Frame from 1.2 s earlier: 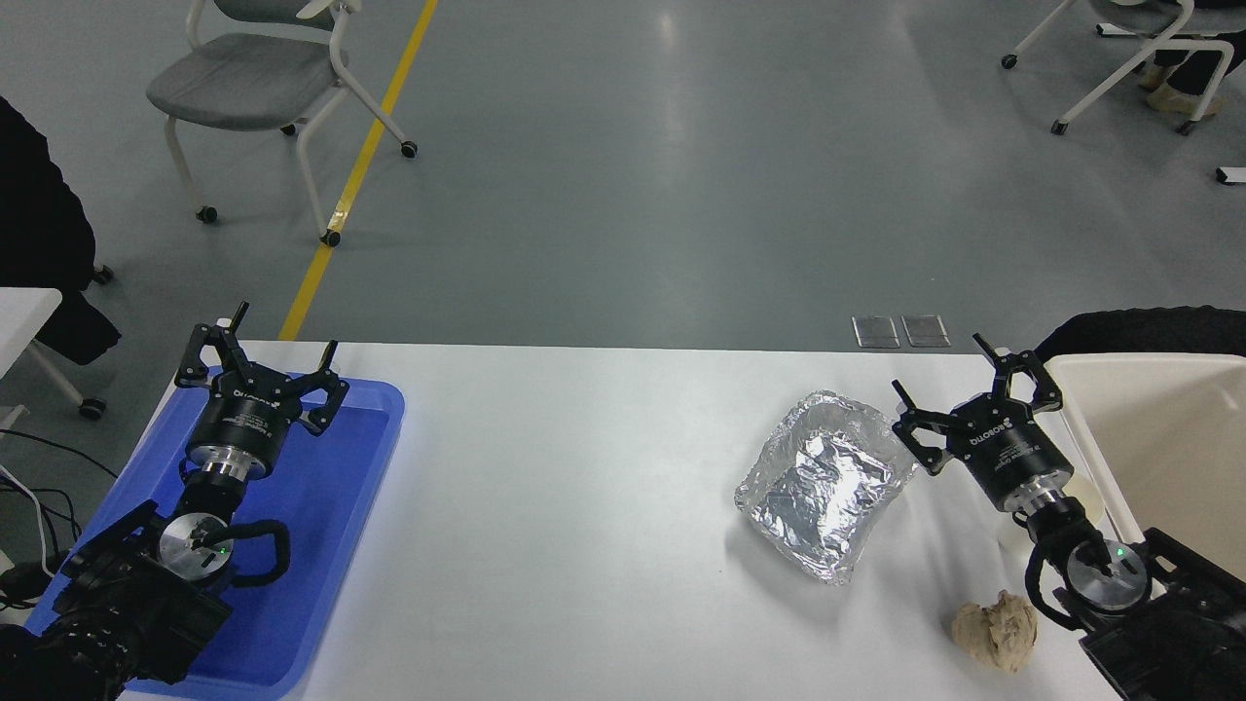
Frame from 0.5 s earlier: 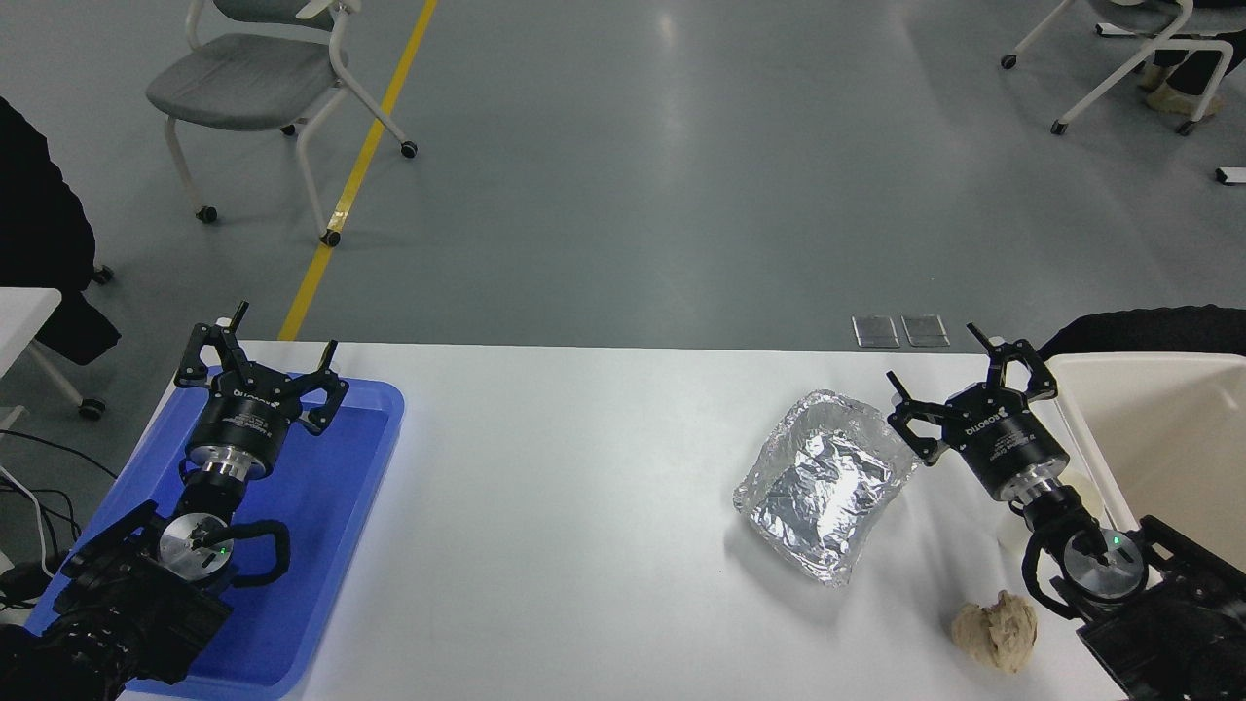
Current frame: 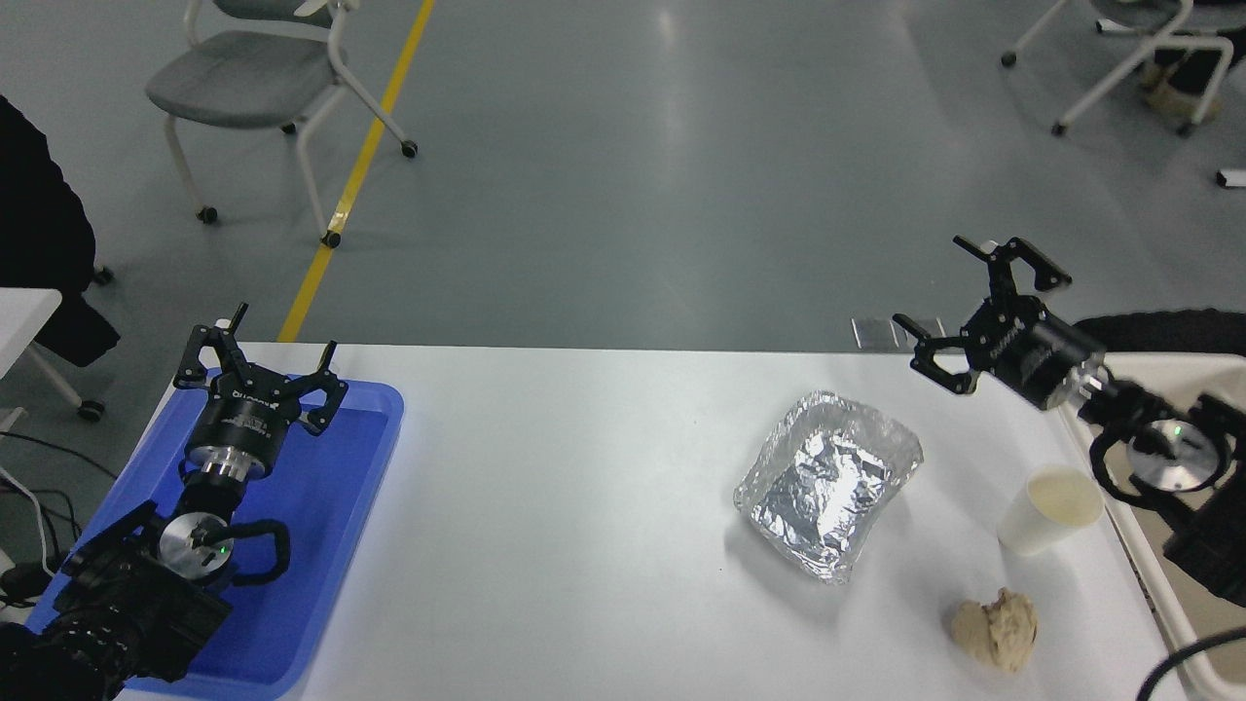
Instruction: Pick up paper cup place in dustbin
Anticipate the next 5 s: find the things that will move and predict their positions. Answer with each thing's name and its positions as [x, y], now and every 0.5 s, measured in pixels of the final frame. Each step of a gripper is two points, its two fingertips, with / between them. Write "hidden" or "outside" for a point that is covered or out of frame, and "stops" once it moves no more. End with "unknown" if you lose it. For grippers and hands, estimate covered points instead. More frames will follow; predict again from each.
white paper cup: [1049, 512] [1049, 512] [1049, 512] [1049, 512] [1049, 512] [1049, 512] [1049, 512] [1049, 512] [1048, 511] [1048, 508] [1061, 480]
robot's right gripper: [945, 239]/[896, 313] [888, 258]/[922, 324] [912, 367]/[1000, 377] [999, 468]/[1115, 466] [996, 471]/[1117, 473] [1066, 450]/[1176, 441] [1076, 460]/[1171, 453] [1092, 493]/[1185, 488] [1083, 509]/[1110, 508] [1088, 507]/[1088, 507] [1087, 486]/[1087, 486]

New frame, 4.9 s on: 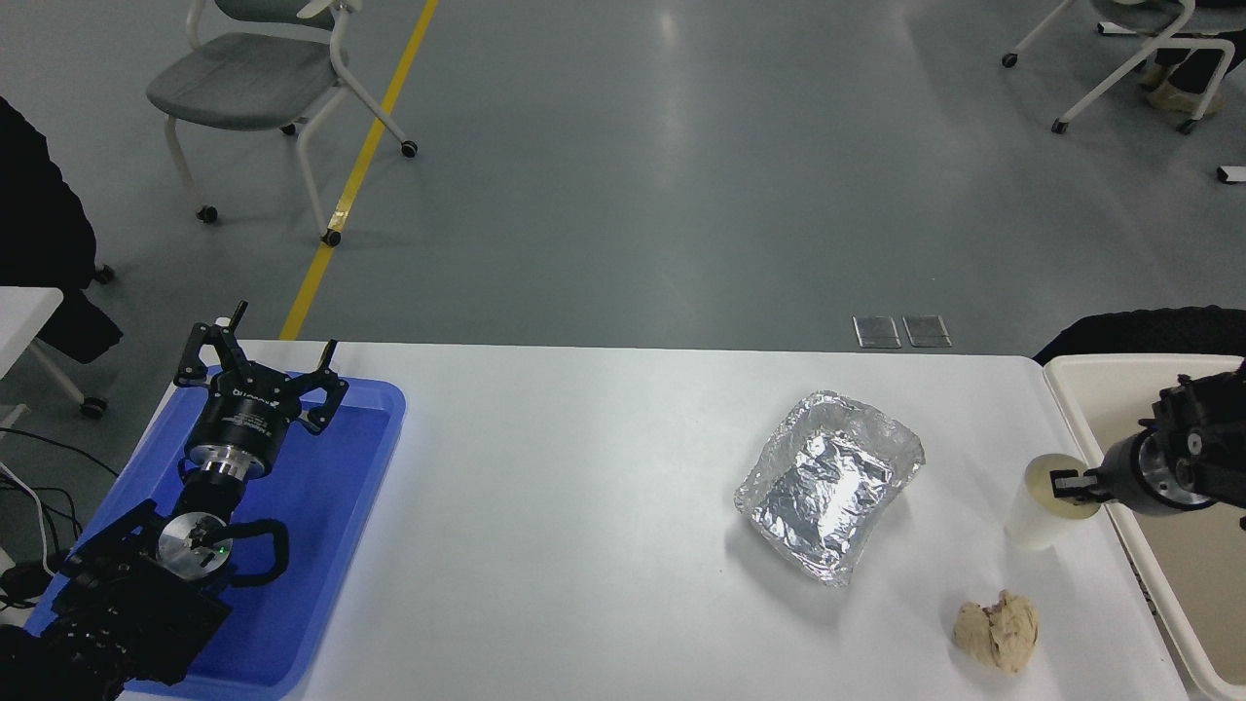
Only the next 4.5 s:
white paper cup: [1049, 500] [1107, 396] [1174, 303] hidden hidden [1228, 483] [1190, 530] hidden hidden hidden
robot's right gripper: [1082, 496]/[1082, 496] [1140, 390]/[1140, 390] [1239, 277]/[1239, 277] outside outside outside [1200, 501]/outside [1172, 463]/outside [1124, 343]/[1223, 356] [967, 391]/[1065, 388]

